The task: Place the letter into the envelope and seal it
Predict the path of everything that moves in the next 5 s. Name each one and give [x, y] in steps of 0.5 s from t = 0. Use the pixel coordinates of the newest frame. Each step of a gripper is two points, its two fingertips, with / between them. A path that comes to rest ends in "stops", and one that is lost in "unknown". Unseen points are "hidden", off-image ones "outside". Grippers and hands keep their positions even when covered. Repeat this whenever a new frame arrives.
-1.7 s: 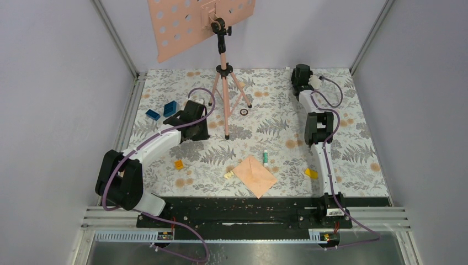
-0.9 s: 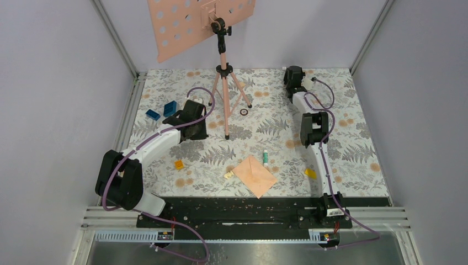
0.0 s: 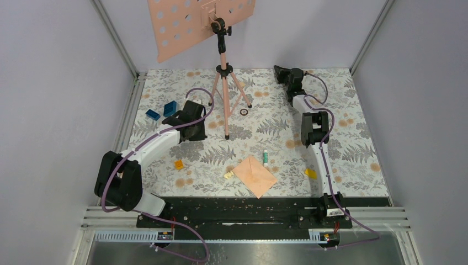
robot's right gripper: [274, 67]/[274, 67] [277, 72]/[276, 75] [278, 69]/[281, 76] [275, 66]/[278, 74] [277, 66]/[279, 75] [275, 66]/[277, 74] stops

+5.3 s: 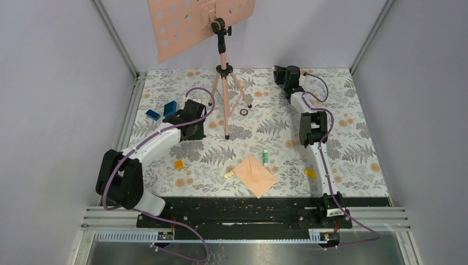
small white glue cap: [273, 69] [273, 69] [273, 69] [273, 69] [272, 69] [272, 69] [271, 69] [272, 78] [274, 90] [274, 104] [271, 124]
robot's left gripper: [199, 136]/[200, 136] [199, 137]/[200, 137] [199, 138]/[200, 137] [199, 138]/[200, 138] [199, 138]/[200, 137] [199, 137]/[200, 137] [199, 137]/[200, 137] [198, 136]/[199, 136] [198, 145]/[199, 145] [205, 151]/[206, 150] [213, 157]/[214, 157]
robot's right gripper: [275, 67]/[274, 71] [273, 67]/[272, 72] [274, 67]/[274, 72] [275, 69]/[275, 71] [276, 69]/[275, 70] [276, 69]/[276, 69] [276, 68]/[276, 68] [277, 77]/[277, 77] [279, 83]/[279, 83] [278, 107]/[278, 107] [277, 129]/[277, 129]

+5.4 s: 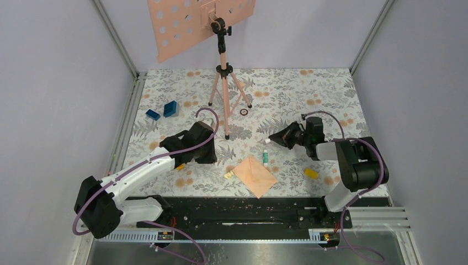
small white glue cap: [268, 141] [266, 141] [267, 144] [268, 147] [268, 147] [269, 148] [269, 149] [270, 150] [269, 149] stops
robot's right gripper: [269, 137]/[269, 137] [267, 136]/[267, 136] [268, 141]/[268, 141] [268, 139]/[272, 144] [271, 143]/[279, 147] [272, 140]/[286, 150] [274, 143]/[283, 154] [271, 148]/[277, 157] [269, 145]/[273, 151] [269, 145]/[271, 149] [272, 144]/[274, 147]

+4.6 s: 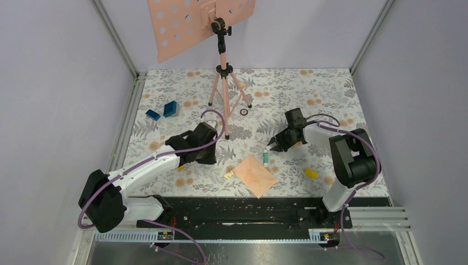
small white glue cap: [268, 148] [272, 146] [275, 151] stops
robot's right gripper: [269, 145]/[271, 148] [273, 144]/[275, 147] [275, 150]/[277, 153] [274, 154]/[282, 158] [269, 155]/[277, 161] [274, 155]/[284, 159] [272, 153]/[283, 151] [271, 157]/[281, 154] [270, 153]/[277, 151] stops

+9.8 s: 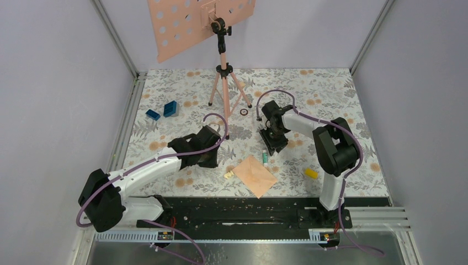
small white glue cap: [274, 153] [274, 152] hidden hidden hidden hidden hidden hidden hidden [279, 119] [278, 119]
green and white glue stick: [265, 157] [265, 157] [265, 157] [265, 157] [264, 158] [262, 158] [268, 144] [272, 134] stops
robot's left gripper: [215, 164]/[216, 164] [215, 164]/[217, 164] [250, 166]/[256, 167] [260, 160]/[267, 160] [262, 160]/[266, 160] [261, 157]/[263, 158] [270, 142]/[272, 144] [274, 135]/[275, 137] stops
robot's right gripper: [271, 155]/[277, 152] [272, 153]/[275, 151] [290, 150]/[294, 151] [293, 151]/[296, 153] [292, 152]/[295, 153] [294, 132]/[297, 134] [292, 103]/[293, 104] [281, 108]/[282, 109] [278, 113]/[279, 113] stops

